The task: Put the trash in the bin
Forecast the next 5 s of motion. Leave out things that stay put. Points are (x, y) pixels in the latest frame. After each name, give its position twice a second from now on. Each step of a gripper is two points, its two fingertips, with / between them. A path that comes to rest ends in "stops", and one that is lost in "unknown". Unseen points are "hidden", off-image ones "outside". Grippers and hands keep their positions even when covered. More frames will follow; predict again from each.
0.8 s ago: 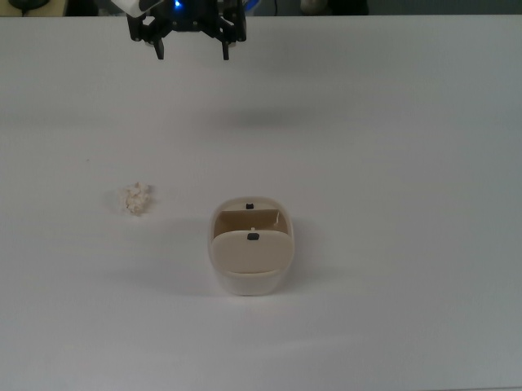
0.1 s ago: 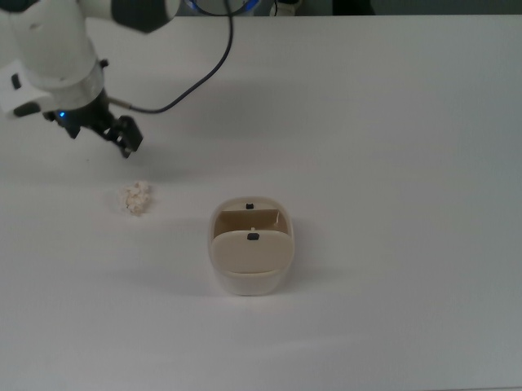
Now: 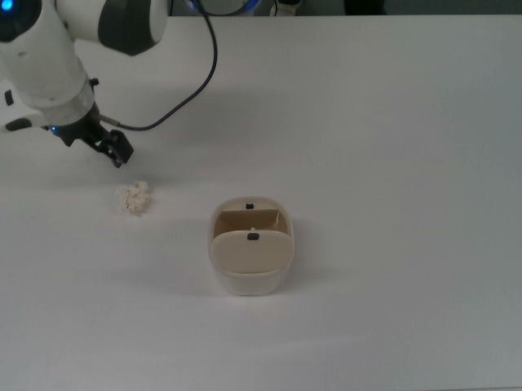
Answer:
crumpled white paper: (135, 199) (135, 199) (135, 199) (135, 199) (135, 200) (132, 199) (187, 177) (249, 188) hidden hidden hidden
gripper: (73, 142)/(119, 162) (96, 165)/(132, 189) (106, 166)/(138, 192) (123, 180)/(155, 206) (126, 187)/(152, 210) (133, 193)/(144, 203) (174, 173)/(185, 179) (256, 187)/(271, 189) (246, 213)/(270, 215) (219, 204)/(274, 211) (193, 138)/(247, 150)

